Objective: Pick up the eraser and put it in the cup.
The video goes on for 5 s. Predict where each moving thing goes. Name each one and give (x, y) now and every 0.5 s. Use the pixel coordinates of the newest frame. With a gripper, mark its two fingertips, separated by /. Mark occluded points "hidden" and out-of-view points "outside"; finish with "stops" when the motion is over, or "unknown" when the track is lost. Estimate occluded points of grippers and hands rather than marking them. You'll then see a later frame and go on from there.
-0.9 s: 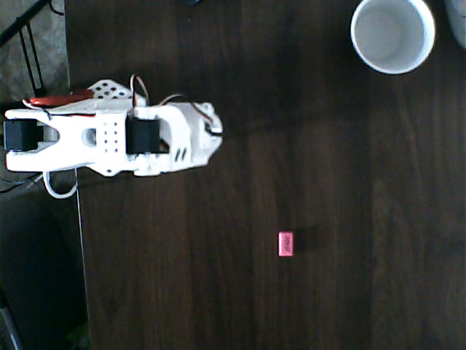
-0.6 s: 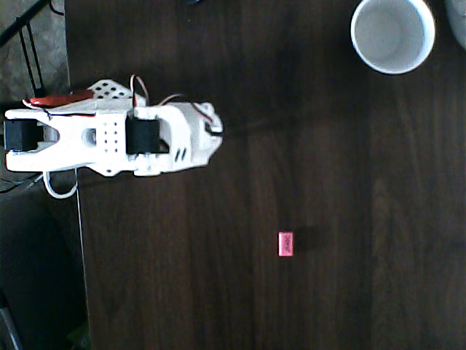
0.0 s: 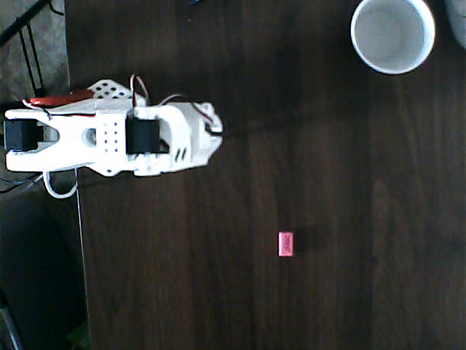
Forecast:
pink eraser: (285, 244) (285, 244) (285, 244) (285, 244) (285, 244) (285, 244) (285, 244) (285, 244) (307, 201) (330, 155) (384, 79)
white robot gripper: (221, 130)/(221, 139) (221, 130)/(221, 139) (221, 125)/(221, 139) (229, 138)/(227, 147) (260, 176)/(248, 187) (277, 205)/(260, 213) (295, 234)/(271, 239) (295, 247)/(276, 249) (314, 198)/(298, 207) (335, 146)/(321, 163) (387, 66)/(385, 90)

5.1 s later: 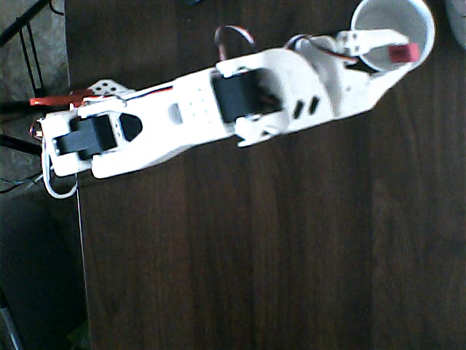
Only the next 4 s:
pink eraser: (403, 53) (409, 28) (406, 30) hidden hidden (382, 43) stops
white robot gripper: (406, 40)/(410, 66) (411, 14)/(414, 39) (410, 11)/(409, 44) (380, 32)/(378, 67) (313, 88)/(313, 109) (254, 127)/(254, 137) (227, 135)/(227, 144) stops

